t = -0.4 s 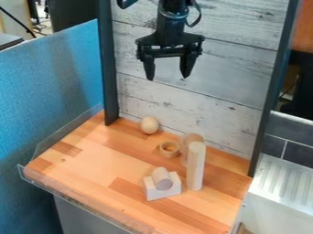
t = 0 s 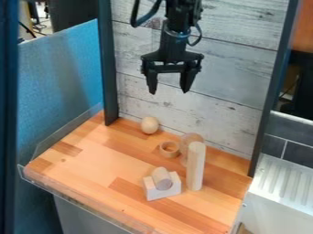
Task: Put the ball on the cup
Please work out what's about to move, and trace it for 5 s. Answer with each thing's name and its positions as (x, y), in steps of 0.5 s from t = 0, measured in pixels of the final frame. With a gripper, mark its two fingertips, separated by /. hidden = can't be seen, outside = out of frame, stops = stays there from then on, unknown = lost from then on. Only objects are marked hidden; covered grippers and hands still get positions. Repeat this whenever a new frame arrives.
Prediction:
wooden ball: (150, 125) (150, 125) (150, 125) (150, 125) (150, 125) (150, 125) (150, 125) (149, 125) (148, 126) (149, 125) (152, 108)
black gripper: (153, 94)/(185, 93) (142, 104)/(172, 105) (132, 113)/(159, 117) (120, 121)/(146, 127) (121, 121)/(145, 123) (126, 119)/(150, 121) (131, 119)/(154, 122) (133, 126)/(157, 130) (136, 132)/(158, 136) (138, 133)/(160, 136) (139, 117)/(164, 119)

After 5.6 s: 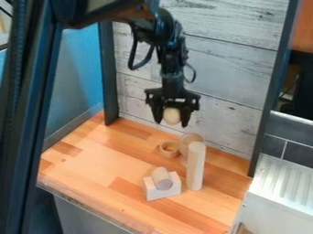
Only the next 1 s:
wooden ball: (172, 115) (184, 116) (188, 119)
black gripper: (158, 124)/(184, 127) (170, 124)/(197, 129) (174, 128)/(201, 133)

